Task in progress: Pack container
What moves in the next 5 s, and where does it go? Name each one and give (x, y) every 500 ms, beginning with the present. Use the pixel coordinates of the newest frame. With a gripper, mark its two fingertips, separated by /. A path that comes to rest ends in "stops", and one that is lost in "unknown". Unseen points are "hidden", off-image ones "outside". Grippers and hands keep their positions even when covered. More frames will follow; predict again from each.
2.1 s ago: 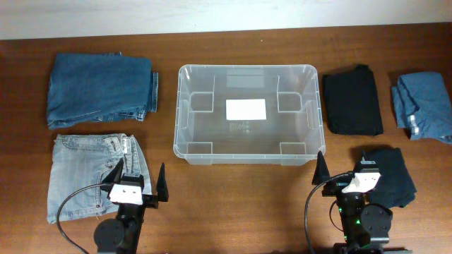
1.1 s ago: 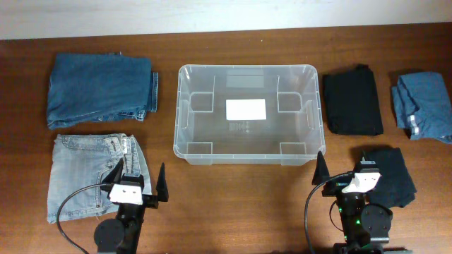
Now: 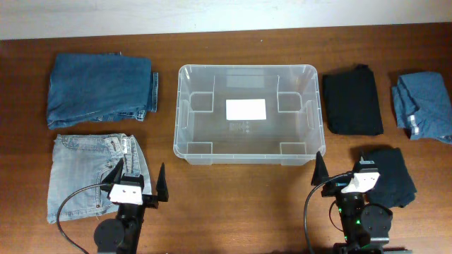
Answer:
robot's right gripper: (320, 152)/(357, 152) (315, 154)/(352, 151) (314, 151)/(354, 143) (330, 122)/(377, 115) (376, 87)/(417, 95) (370, 98)/(400, 109) (367, 101)/(395, 109) (364, 106)/(392, 112) (359, 106)/(385, 112) (357, 104)/(381, 111) (361, 107)/(379, 112)

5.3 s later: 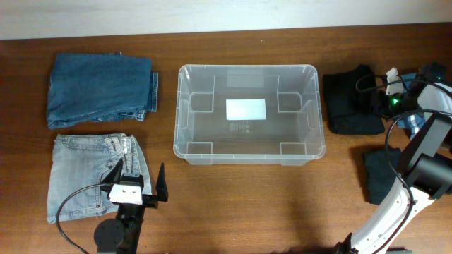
large black folded garment: (353, 101) (357, 98) (368, 73) (326, 51) (250, 62) (228, 82) (209, 100) (208, 105) (216, 117) (221, 121) (224, 120)
robot's right gripper: (364, 109)/(375, 112) (371, 106)/(371, 106) (380, 64)/(381, 64) (326, 33)/(326, 34) (228, 56)/(228, 56) (205, 81)/(205, 81) (203, 82)/(204, 82) (201, 86)/(203, 87) (215, 105)/(226, 105) (218, 102)/(247, 97) (261, 109)/(269, 108)

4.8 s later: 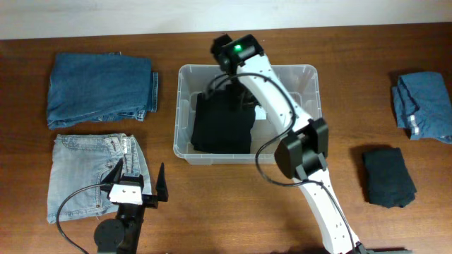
robot's right gripper: (246, 109)/(261, 107) (255, 116)/(260, 115) (247, 121)/(250, 120) (251, 101)/(264, 99) (362, 72)/(403, 83) (391, 139)/(425, 163) (375, 160)/(404, 184) (376, 157)/(405, 181) (378, 154)/(407, 178) (390, 161)/(394, 165) (389, 169)/(389, 169)

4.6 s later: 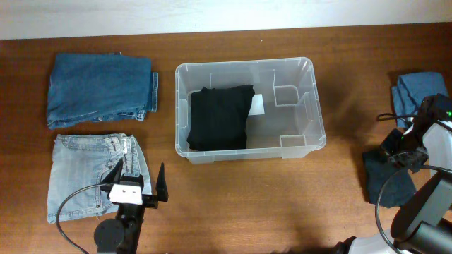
small dark folded garment: (388, 177) (386, 167) (384, 156) (375, 147) (364, 139) (353, 131) (351, 128) (352, 125) (356, 74) (302, 59) (259, 75)
robot's right gripper: (392, 162)/(394, 163) (388, 170)/(388, 170) (386, 153)/(386, 153) (350, 118)/(350, 118) (353, 97)/(377, 115) (360, 126)/(390, 133) (344, 130)/(373, 132) (355, 128)/(365, 130) (359, 71)/(362, 72) (301, 55)/(303, 56) (257, 70)/(260, 71)

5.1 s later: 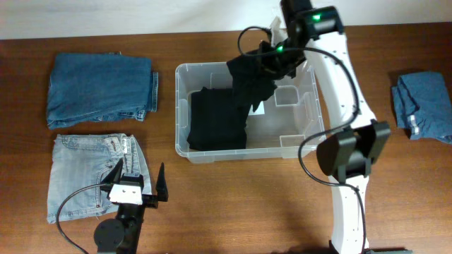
small dark folded garment: (252, 79) (250, 97) (262, 103) (260, 103) (259, 107) (261, 110) (262, 109) (262, 109) (262, 110) (263, 114) (265, 119)
robot's right gripper: (254, 75)/(257, 76) (254, 90)/(265, 94) (274, 99)/(293, 101) (265, 87)/(268, 87) (265, 95)/(266, 95) (272, 98)/(272, 98) (284, 94)/(285, 94) (264, 115)/(264, 115) (266, 99)/(266, 99) (272, 109)/(272, 109) (274, 116)/(274, 116)

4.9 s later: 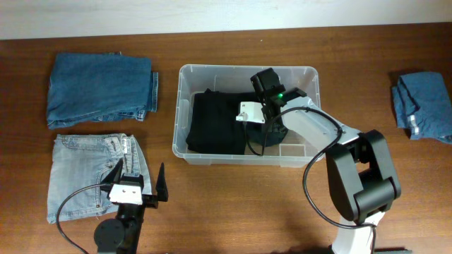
robot's right gripper: (274, 117)/(274, 117) (273, 101)/(273, 101) (262, 98)/(262, 98) (267, 88)/(267, 88) (324, 50)/(343, 44) (435, 84)/outside (443, 92)/(443, 92) (433, 110)/(433, 110) (417, 132)/(417, 132) (422, 114)/(422, 114) (435, 105)/(435, 105)

